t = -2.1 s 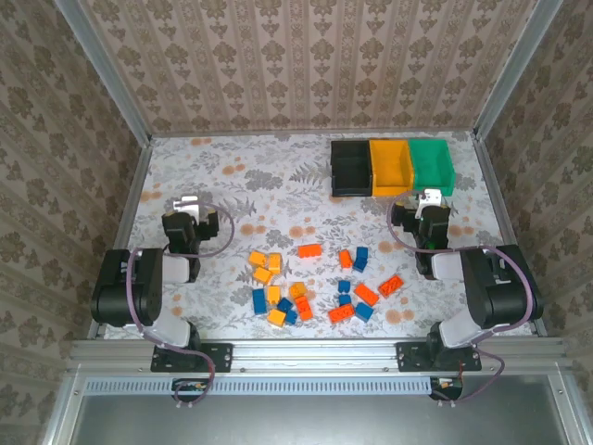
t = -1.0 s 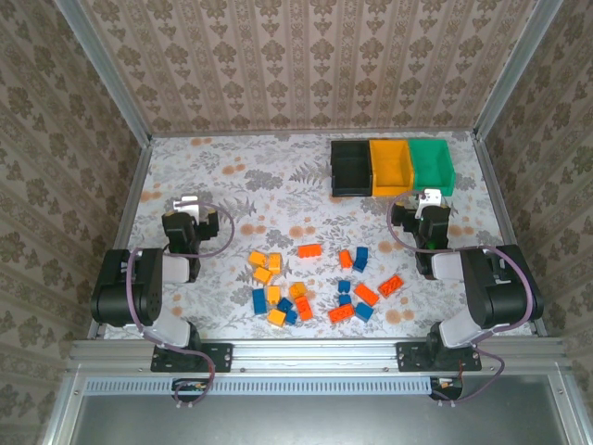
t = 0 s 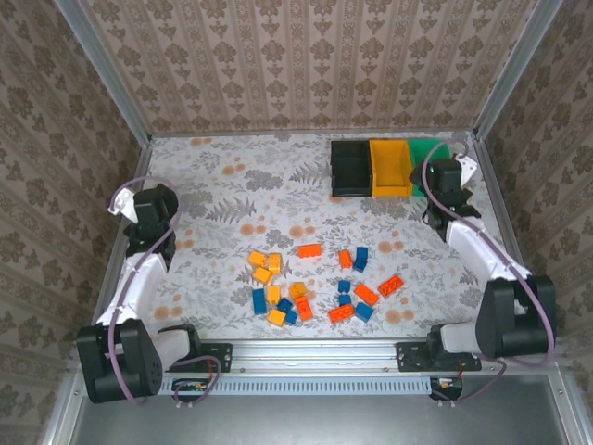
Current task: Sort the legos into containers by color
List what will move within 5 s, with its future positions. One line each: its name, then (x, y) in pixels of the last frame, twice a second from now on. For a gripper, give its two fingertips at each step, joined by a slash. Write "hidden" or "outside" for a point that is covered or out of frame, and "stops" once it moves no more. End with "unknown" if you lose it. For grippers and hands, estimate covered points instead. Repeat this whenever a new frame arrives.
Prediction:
black bin: (351, 168) (351, 168) (352, 167) (322, 183) (285, 203) (275, 210) stops
yellow bin: (391, 167) (391, 167) (392, 171) (363, 184) (326, 201) (315, 208) stops
green bin: (432, 167) (432, 167) (433, 174) (405, 186) (369, 199) (359, 206) stops
robot's left gripper: (138, 219)/(159, 192) (177, 202)/(201, 180) (202, 217)/(228, 199) (201, 226)/(228, 209) (194, 233)/(221, 215) (192, 237)/(219, 220) (190, 239)/(217, 221) (194, 235)/(222, 219) (228, 240)/(258, 232) stops
robot's right gripper: (425, 169)/(453, 188) (369, 168)/(392, 174) (367, 175)/(378, 178) (345, 185)/(351, 186) (298, 213)/(305, 213) (292, 220)/(298, 220) (287, 222)/(302, 221) (291, 217)/(319, 216) (350, 254)/(375, 255) (391, 272)/(414, 286) (382, 281)/(403, 295)

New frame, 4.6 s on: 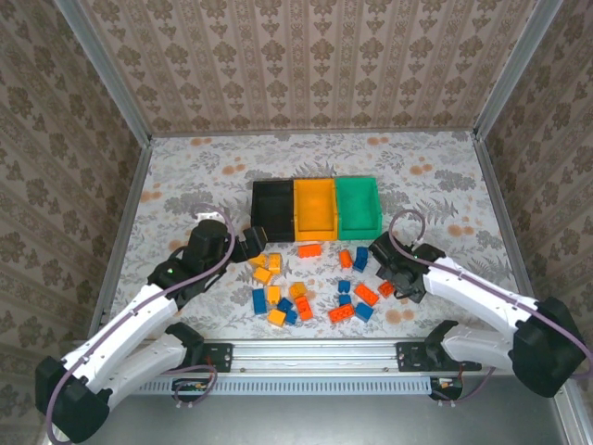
long orange brick: (390, 286) hidden hidden hidden (359, 207) (359, 207) hidden (359, 207) stops
robot's left gripper: (229, 241)/(259, 233) (231, 242)/(261, 234) (231, 242)/(261, 235) (230, 243)/(260, 235) (227, 247)/(258, 240) (227, 246)/(259, 240) (244, 264)/(269, 264) (250, 273)/(271, 275) (248, 272)/(267, 274) (255, 269)/(264, 271) (258, 205)/(268, 205)
robot's right gripper: (390, 273)/(413, 288) (382, 282)/(401, 295) (386, 285)/(395, 290) (360, 224)/(371, 226) (349, 198)/(369, 199) (342, 200)/(368, 202) (347, 237)/(373, 239) (347, 234)/(373, 236) stops

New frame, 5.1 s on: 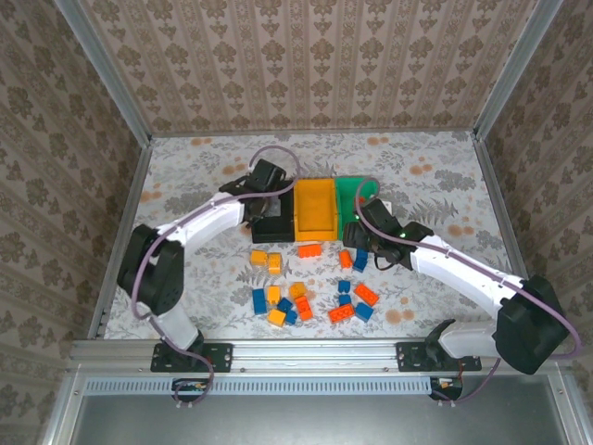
small blue brick: (359, 264) (359, 264) hidden hidden (364, 270) (373, 282) hidden hidden hidden hidden hidden
robot's left gripper: (260, 203)/(269, 203) (259, 196)/(286, 197) (259, 235)/(292, 240) (248, 245)/(281, 248) (247, 248)/(280, 251) (248, 249)/(281, 252) (251, 250)/(283, 253) (250, 250)/(282, 253) (239, 256)/(272, 257) (237, 260)/(270, 261) (239, 267)/(266, 268)
robot's right gripper: (351, 233)/(377, 236) (353, 237)/(379, 240) (358, 268)/(383, 272) (355, 259)/(378, 267) (357, 259)/(376, 267) (363, 266)/(383, 275) (367, 281)/(386, 287) (366, 276)/(379, 279) (302, 218)/(315, 218) (302, 204)/(325, 204) (313, 216)/(338, 216)

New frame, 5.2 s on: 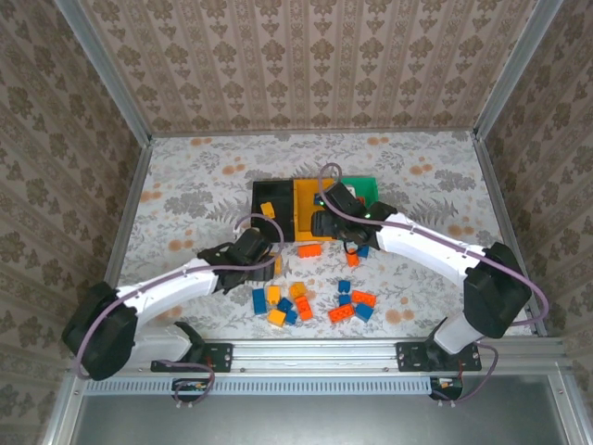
small orange brick: (352, 257) (352, 257) (352, 257) (352, 257) (352, 257) hidden hidden hidden hidden hidden (357, 220)
robot's left gripper: (236, 262)/(266, 264) (242, 253)/(265, 255) (247, 256)/(261, 257) (254, 219)/(268, 220) (257, 203)/(284, 204) (261, 208)/(296, 213) (243, 251)/(276, 252) (241, 254)/(274, 255) (240, 257)/(273, 257) stops
robot's right gripper: (319, 224)/(343, 225) (321, 221)/(346, 222) (323, 218)/(348, 220) (334, 219)/(358, 223) (345, 235)/(370, 239) (347, 258)/(364, 259) (347, 262)/(363, 262) (345, 256)/(357, 256) (348, 250)/(358, 250) (348, 199)/(357, 201) (346, 209)/(370, 212)

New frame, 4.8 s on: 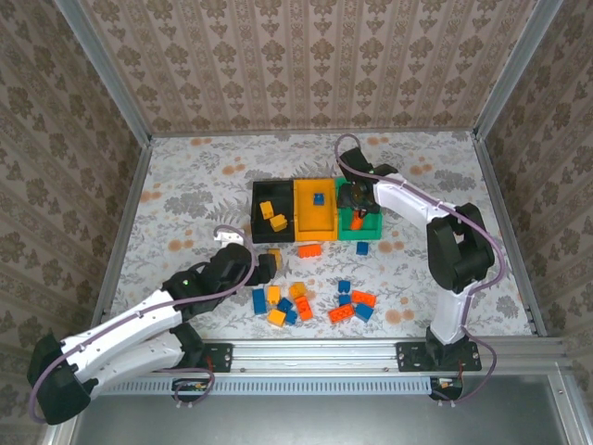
small blue brick: (344, 286) hidden hidden hidden hidden (317, 213) stops
robot's left gripper: (236, 259)/(269, 258) (235, 259)/(268, 258) (233, 264)/(266, 263) (233, 265)/(265, 264) (234, 268)/(266, 268) (237, 274)/(267, 274) (255, 260)/(280, 266) (271, 260)/(283, 264) (267, 243)/(277, 244) (262, 211)/(272, 211) (261, 203)/(293, 204)
robot's right gripper: (346, 202)/(367, 205) (342, 259)/(368, 259) (335, 285)/(354, 285) (336, 282)/(346, 282) (311, 215)/(321, 215) (306, 200)/(328, 201) (315, 209)/(339, 210) (326, 209)/(350, 212) (332, 217)/(357, 220) (340, 231)/(364, 234) (336, 259)/(362, 259)

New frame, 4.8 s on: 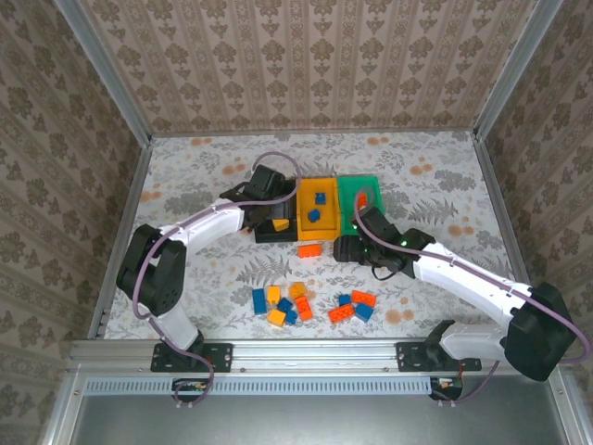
long orange brick: (309, 250) hidden hidden hidden hidden hidden hidden hidden (351, 202) (351, 202) hidden
robot's left gripper: (260, 205)/(284, 205) (257, 220)/(291, 222) (227, 256)/(259, 252) (225, 260)/(257, 255) (224, 261)/(256, 256) (226, 263)/(258, 258) (227, 263)/(259, 259) (227, 262)/(259, 258) (227, 264)/(259, 260) stops
robot's right gripper: (339, 250)/(364, 251) (318, 268)/(349, 264) (295, 255)/(326, 251) (298, 253)/(322, 249) (304, 248)/(324, 245) (358, 204)/(379, 208) (350, 193)/(376, 199) (349, 233)/(374, 235) (352, 252)/(373, 253) (359, 246)/(371, 247) (333, 229)/(343, 228)

